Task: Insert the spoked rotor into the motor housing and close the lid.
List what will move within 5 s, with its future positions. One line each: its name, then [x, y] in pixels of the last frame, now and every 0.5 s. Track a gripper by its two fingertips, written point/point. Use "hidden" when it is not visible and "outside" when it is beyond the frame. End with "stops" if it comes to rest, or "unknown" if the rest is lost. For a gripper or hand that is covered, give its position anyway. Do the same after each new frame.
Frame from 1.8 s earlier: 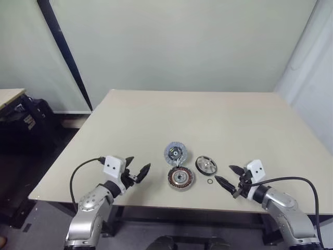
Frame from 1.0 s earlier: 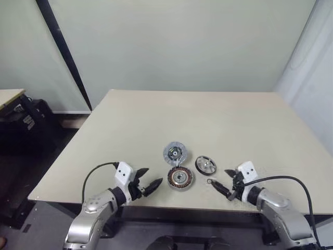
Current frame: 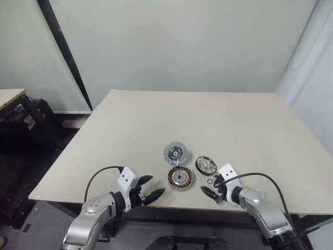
small black ring: [210, 181] [209, 181] [196, 180] [182, 178] [178, 177] stops
right gripper: [200, 186]/[214, 176] [205, 184]/[211, 179] [194, 181]/[196, 178] [180, 179]/[182, 176] [177, 178]/[179, 176] [177, 178]/[179, 176] [177, 178]/[179, 176] [174, 182]/[183, 173] [176, 179]/[180, 175] stops

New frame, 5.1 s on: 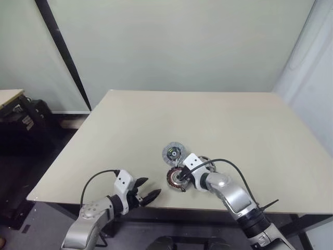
spoked metal rotor: [205, 166] [205, 166] [205, 166] [205, 166] [204, 166] [201, 165] [199, 165] [189, 165] [179, 171] [171, 174] [171, 176]
left gripper: [148, 178]/[161, 189] [149, 177]/[162, 188] [150, 173]/[164, 183] [153, 167]/[165, 178] [153, 166]/[165, 178] [153, 167]/[165, 179] [154, 168]/[165, 180] [152, 168]/[164, 180] [149, 170]/[161, 181] stops
right gripper: [178, 178]/[180, 176] [177, 177]/[180, 175] [185, 164]/[196, 155] [201, 161]/[206, 162] [201, 164]/[205, 168] [202, 164]/[205, 167] [205, 164]/[206, 166] [197, 164]/[199, 166] [186, 169]/[188, 171] [178, 171]/[180, 174] [178, 173]/[180, 176]

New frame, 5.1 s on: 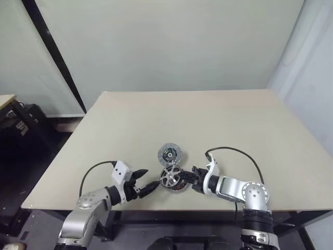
right gripper: [178, 173]/[180, 176] [181, 173]/[183, 176] [182, 171]/[186, 177] [180, 169]/[187, 179] [179, 169]/[187, 180] [178, 172]/[184, 180] stops

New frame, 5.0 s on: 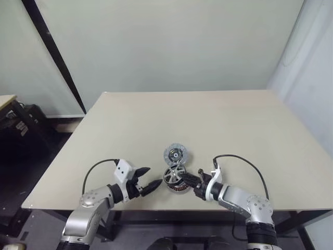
spoked metal rotor: [175, 175] [174, 176] [174, 177] [174, 177] [176, 178] [178, 180] [179, 180] stops
left gripper: [150, 168]/[162, 179] [151, 168]/[163, 179] [151, 168]/[163, 179] [152, 168]/[164, 179] [152, 168]/[164, 180] [153, 169]/[165, 180] [152, 169]/[165, 180] [151, 165]/[158, 169] [153, 162]/[155, 164] [150, 160]/[157, 163] [146, 157]/[160, 162]
right gripper: [179, 174]/[182, 178] [181, 173]/[184, 178] [183, 171]/[186, 179] [183, 161]/[186, 167] [182, 164]/[184, 168] [181, 167]/[183, 169] [184, 181]/[185, 179] [184, 181]/[185, 178] [189, 172]/[191, 171] [190, 181]/[193, 171] [189, 193]/[194, 172]

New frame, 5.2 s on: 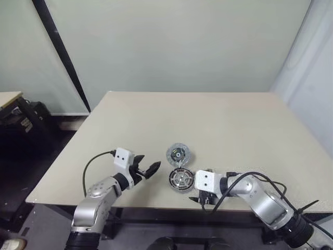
spoked metal rotor: [182, 179] [182, 179] [182, 179] [182, 179] [178, 178] [174, 178] [173, 178] [173, 178] [173, 178] [175, 179] [176, 180]
motor housing with copper coils: [182, 180] [182, 180] [182, 180] [182, 180] [178, 180] [174, 180] [173, 179] [173, 179] [173, 179] [175, 181] [176, 182]
round gray motor lid: [178, 155] [179, 155] [179, 155] [179, 155] [182, 156] [185, 157] [184, 156] [184, 156] [184, 156] [192, 161] [197, 166]
left gripper: [145, 155]/[161, 161] [143, 155]/[159, 161] [141, 155]/[157, 161] [139, 155]/[156, 160] [139, 155]/[155, 160] [138, 155]/[155, 160] [138, 155]/[155, 160] [136, 156]/[153, 160] stops
right gripper: [189, 198]/[195, 172] [188, 197]/[190, 171] [186, 195]/[188, 171] [184, 194]/[186, 170] [173, 190]/[184, 169] [165, 188]/[182, 169] [167, 188]/[181, 168] [173, 193]/[178, 167] [173, 193]/[177, 167] [170, 190]/[180, 170] [166, 191]/[183, 170]

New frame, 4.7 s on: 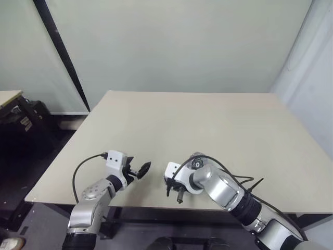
round gray motor lid: [197, 164] [197, 168] hidden [197, 169] [191, 170] [181, 177] [175, 182] stops
left gripper: [134, 157]/[151, 161] [135, 156]/[152, 161] [135, 156]/[152, 160] [136, 156]/[153, 161] [134, 156]/[152, 161] [133, 157]/[150, 162] [133, 159]/[150, 165] [138, 171]/[153, 180] [144, 180]/[157, 193] [145, 183]/[158, 196] [145, 183]/[158, 196]
right gripper: [168, 190]/[182, 171] [165, 193]/[184, 170] [157, 182]/[179, 161] [195, 151]/[206, 138] [196, 160]/[204, 148] [179, 176]/[189, 161] [172, 184]/[181, 166] [172, 188]/[179, 169] [171, 189]/[177, 171] [170, 187]/[177, 171] [169, 186]/[177, 171]

